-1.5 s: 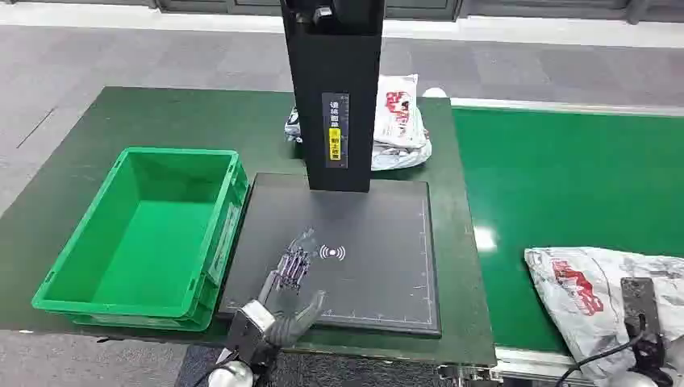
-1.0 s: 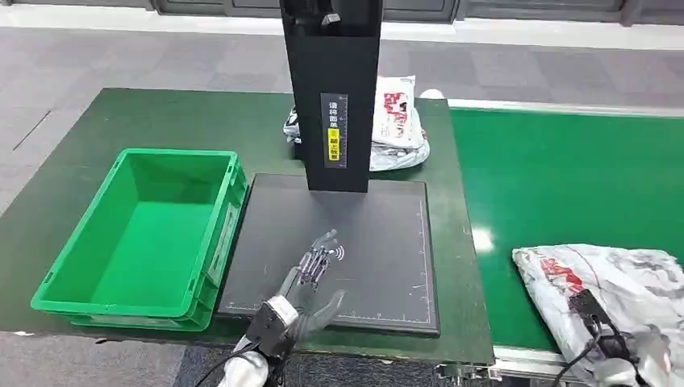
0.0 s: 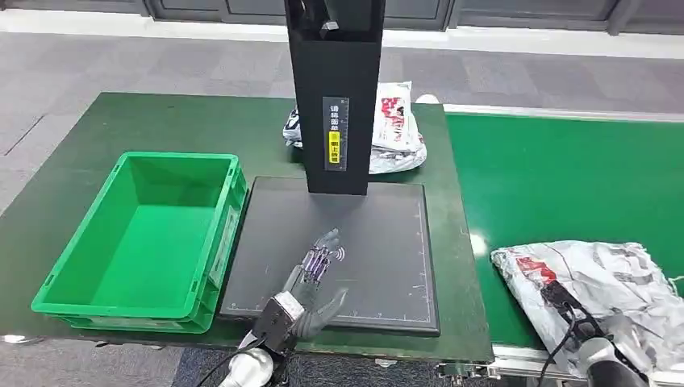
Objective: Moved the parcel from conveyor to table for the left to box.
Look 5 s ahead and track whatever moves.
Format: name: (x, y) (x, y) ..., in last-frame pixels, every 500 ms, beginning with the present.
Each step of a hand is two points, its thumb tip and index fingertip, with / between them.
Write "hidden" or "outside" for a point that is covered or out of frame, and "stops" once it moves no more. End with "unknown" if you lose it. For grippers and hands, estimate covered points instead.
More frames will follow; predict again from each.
white mailer bag with red logo: (587, 304) (579, 287) (572, 271) (562, 250) (528, 219) (460, 213) (403, 221) (374, 233) (356, 240) (350, 243) (362, 233)
left robot hand: (345, 289)/(338, 230) (337, 292)/(328, 232) (328, 296)/(318, 234) (321, 298)/(309, 237) (320, 299)/(308, 238) (323, 295)/(312, 235) (332, 289)/(322, 231) (339, 287)/(329, 230) (342, 288)/(333, 231) (339, 292)/(331, 234) (339, 297)/(331, 239)
right robot hand: (617, 314)/(586, 289) (610, 295)/(583, 279) (604, 275)/(580, 270) (594, 254)/(574, 257) (567, 228)/(550, 232) (512, 214)/(497, 218) (438, 206)/(428, 213) (405, 215)/(400, 220) (385, 222)/(378, 228) (384, 222)/(372, 232) (396, 210)/(377, 222)

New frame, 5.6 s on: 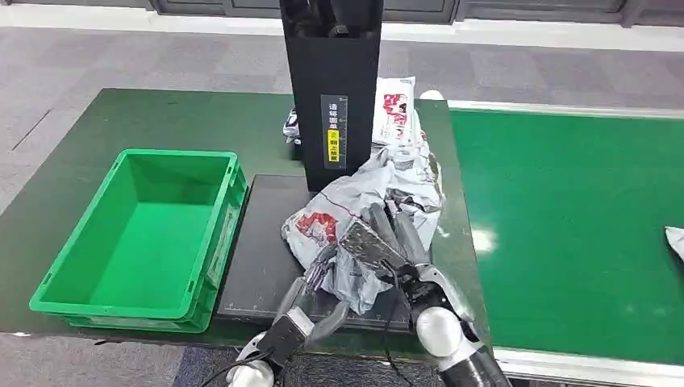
white mailer bag with red logo: (368, 224) (362, 229) (356, 228) (349, 228) (344, 228) (340, 223) (360, 230) (379, 237) (433, 250) (436, 252) (405, 237)
small stained grey mailer bag: (678, 246) (678, 255) (678, 262) (678, 270) (678, 276) (677, 283) (674, 286) (672, 289) (669, 291) (665, 292) (660, 293)
left robot hand: (345, 304)/(336, 245) (354, 301)/(344, 244) (357, 300)/(354, 254) (352, 298)/(357, 271) (344, 296)/(346, 279) (339, 294)/(342, 276) (332, 297)/(335, 278) (325, 299)/(327, 281) (322, 298)/(322, 281) (322, 277)/(317, 252) (320, 261)/(302, 216)
right robot hand: (391, 203)/(371, 205) (378, 205)/(357, 204) (372, 207)/(348, 202) (370, 205)/(345, 203) (369, 204)/(343, 203) (363, 207)/(340, 199) (406, 221)/(383, 220) (449, 235)/(426, 242) (498, 254)/(469, 258) (503, 238)/(477, 243) (456, 205)/(435, 216)

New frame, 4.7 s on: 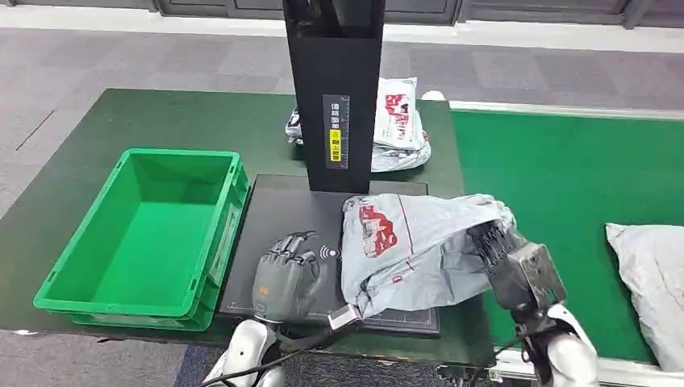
white mailer bag with red logo: (424, 250) (392, 228) (356, 209) (306, 208) (297, 219) (299, 234) (302, 239) (325, 249) (349, 258) stops
small stained grey mailer bag: (663, 293) (658, 293) (652, 293) (643, 292) (638, 292) (632, 292) (625, 292) (620, 292) (615, 292) (608, 291) (601, 291)
left robot hand: (323, 264)/(315, 233) (317, 259)/(294, 204) (295, 257)/(276, 206) (279, 252)/(265, 210) (273, 248)/(258, 214) (273, 255)/(262, 230) (275, 258)/(269, 233) (282, 267)/(274, 238) (291, 275)/(281, 244) (299, 270)/(286, 245) (284, 251)/(254, 212)
right robot hand: (494, 223)/(470, 229) (431, 192)/(411, 207) (358, 163)/(339, 168) (283, 169)/(261, 174) (270, 188)/(247, 190) (286, 202)/(264, 208) (301, 208)/(281, 214) (348, 230)/(331, 239) (399, 257)/(386, 270) (453, 291)/(447, 294) (597, 343)/(589, 291)

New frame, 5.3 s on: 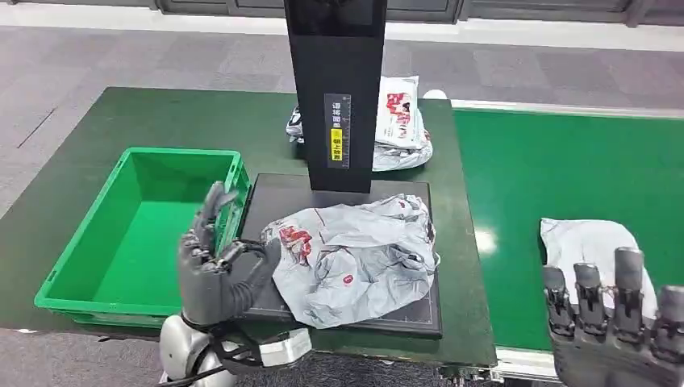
white mailer bag with red logo: (351, 258) (351, 258) (351, 258) (342, 243) (328, 219) (314, 195) (232, 150) (182, 142) (182, 168) (189, 181) (190, 187)
small stained grey mailer bag: (597, 291) (591, 290) (584, 289) (578, 289) (571, 289) (565, 289) (557, 288) (549, 287) (540, 286) (534, 285) (529, 285)
white mailer bag with grey and red print: hidden hidden hidden hidden hidden (679, 246) (678, 252) (677, 259) (676, 265) (675, 269) (674, 275)
left robot hand: (275, 239)/(235, 192) (282, 246)/(232, 188) (342, 261)/(326, 209) (353, 261)/(350, 217) (329, 243)/(325, 209) (305, 226)/(300, 201) (235, 196)/(216, 174) (195, 169)/(172, 146) (189, 163)/(164, 135) (188, 179)/(153, 142) (138, 171)/(91, 137)
right robot hand: (682, 374)/(673, 290) (682, 377)/(634, 276) (673, 374)/(597, 268) (663, 370)/(583, 267) (656, 367)/(576, 267) (648, 365)/(568, 266) (639, 358)/(561, 261) (620, 346)/(547, 255) (604, 335)/(534, 251) (597, 329)/(528, 248) (604, 330)/(538, 249)

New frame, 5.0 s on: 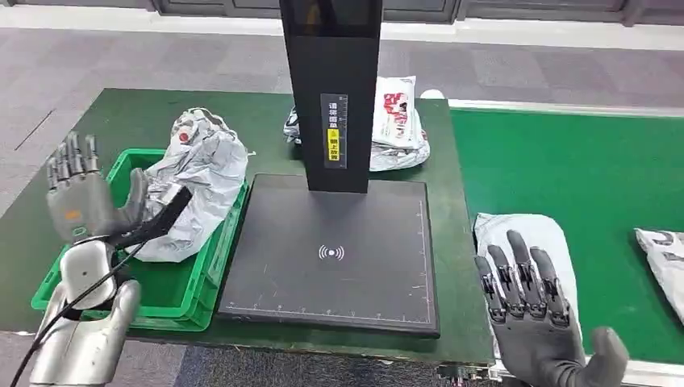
small stained grey mailer bag: (529, 285) (524, 284) (519, 284) (522, 284) (521, 283) (520, 282) (518, 282) (516, 281) (514, 272) (511, 251) (476, 215)
white mailer bag with grey and red print: (674, 275) (673, 279) (671, 283) (669, 288) (667, 289) (663, 291) (659, 292) (655, 292) (650, 292) (646, 292) (641, 292)
left robot hand: (138, 171)/(91, 137) (19, 251)/(0, 214) (83, 210)/(4, 150) (186, 204)/(153, 149) (268, 233)/(242, 176) (307, 245)/(286, 187) (308, 243)/(286, 186) (303, 241)/(278, 184) (298, 239)/(271, 182) stops
right robot hand: (604, 330)/(538, 249) (605, 334)/(540, 252) (626, 279)/(597, 230) (649, 278)/(642, 250) (609, 284)/(588, 275) (570, 294)/(546, 283) (542, 298)/(529, 280) (521, 296)/(525, 277) (527, 267)/(516, 258) (535, 248)/(520, 239) (513, 217)/(500, 210)

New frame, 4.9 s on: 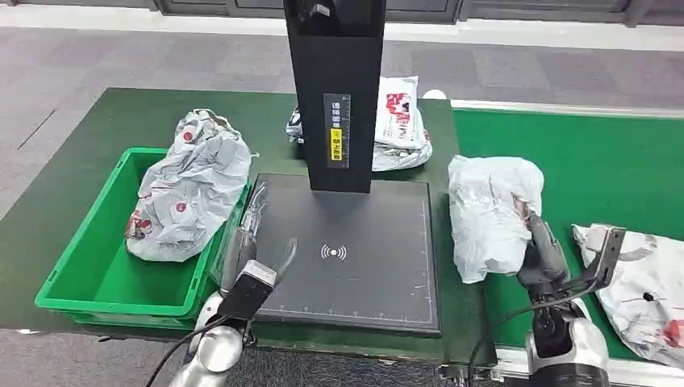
small stained grey mailer bag: (493, 214) (409, 219) (353, 232) (349, 236) (349, 236) (351, 235) (358, 230) (369, 222) (361, 221) (344, 199) (321, 166)
white mailer bag with grey and red print: (642, 292) (638, 292) (633, 292) (627, 291) (623, 291) (618, 292) (612, 294) (605, 297) (598, 297) stops
left robot hand: (294, 239)/(265, 183) (297, 232)/(270, 177) (301, 228)/(273, 175) (302, 229)/(274, 176) (297, 234)/(269, 180) (305, 252)/(287, 198) (320, 260)/(315, 218) (333, 252)/(340, 230) (330, 247)/(333, 227) (304, 232)/(301, 206) (267, 207)/(256, 174)
right robot hand: (533, 217)/(519, 206) (432, 219)/(423, 224) (352, 232)/(335, 244) (342, 236)/(317, 250) (345, 229)/(329, 242) (468, 214)/(434, 192) (563, 203)/(516, 151) (561, 202)/(526, 142) (535, 208)/(526, 145) (536, 219)/(542, 165) (554, 230)/(565, 190)

